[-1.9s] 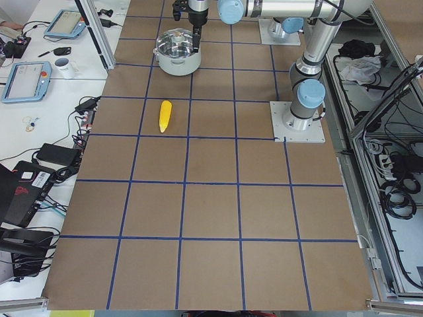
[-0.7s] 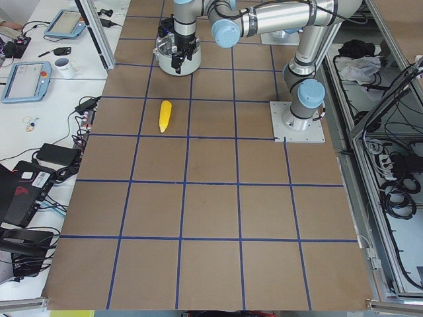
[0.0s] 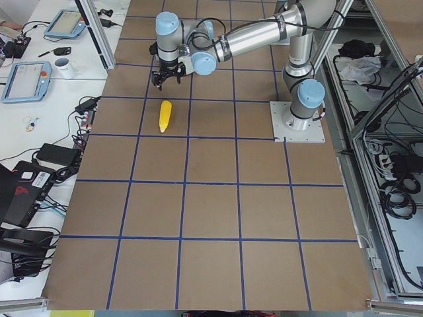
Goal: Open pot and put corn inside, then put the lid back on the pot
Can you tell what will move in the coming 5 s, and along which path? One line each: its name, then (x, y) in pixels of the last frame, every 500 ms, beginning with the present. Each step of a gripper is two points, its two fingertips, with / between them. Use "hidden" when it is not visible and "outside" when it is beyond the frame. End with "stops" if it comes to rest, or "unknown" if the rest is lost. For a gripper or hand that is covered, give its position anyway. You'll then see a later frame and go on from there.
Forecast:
yellow corn cob: (165, 116) (165, 116) (165, 116) (165, 116) (165, 116) (164, 115) (161, 113) (159, 109) (157, 98) (157, 90) (166, 69)
glass pot lid: (177, 42) (177, 42) (177, 42) (177, 42) (177, 42) (177, 42) (177, 42) (177, 42) (177, 42) (177, 33) hidden
robot's left gripper: (162, 91)/(178, 84) (158, 101)/(176, 96) (155, 112)/(172, 109) (154, 117)/(171, 114) (155, 121)/(172, 117) (157, 122)/(172, 119) (159, 122)/(167, 121) (156, 115)/(163, 114) (154, 102)/(162, 103) (153, 94)/(161, 94) (161, 60)/(168, 62)
robot's right gripper: outside outside (184, 1)/outside (172, 24)/(174, 15) (170, 41)/(173, 32) (172, 44)/(174, 36) (174, 44)/(176, 35) (173, 43)/(175, 36) (172, 42)/(174, 38) (172, 33)/(173, 28) (182, 0)/outside

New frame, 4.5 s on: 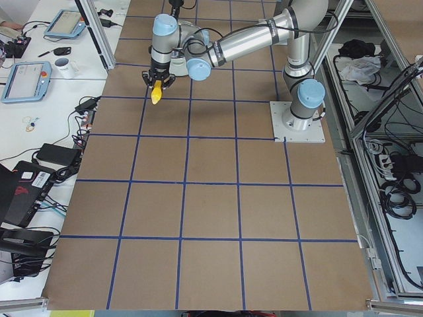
yellow corn cob: (157, 90) (165, 69) (174, 48) (178, 41) (179, 44) (181, 47) (180, 49) stops
robot's left gripper: (153, 94)/(161, 94) (161, 60)/(168, 62) (172, 44)/(178, 45) (173, 42)/(179, 42) (175, 49)/(181, 50) (176, 51)/(182, 51) (173, 43)/(188, 44) (174, 37)/(190, 36) (172, 49)/(187, 42) (180, 58)/(186, 45) (190, 59)/(193, 45)
robot's right gripper: (172, 33)/(173, 28) (182, 0)/outside outside outside outside outside outside outside (181, 3)/outside (178, 28)/(178, 23) (175, 39)/(176, 34)

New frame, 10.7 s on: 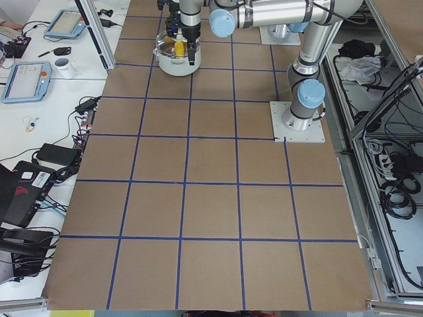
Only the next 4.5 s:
robot's right gripper: (173, 41)/(173, 36) (173, 42)/(173, 37) (173, 42)/(173, 37) (172, 42)/(172, 38) (173, 43)/(173, 38) (173, 43)/(173, 39) (173, 36)/(173, 27) (182, 11)/(182, 2) outside outside

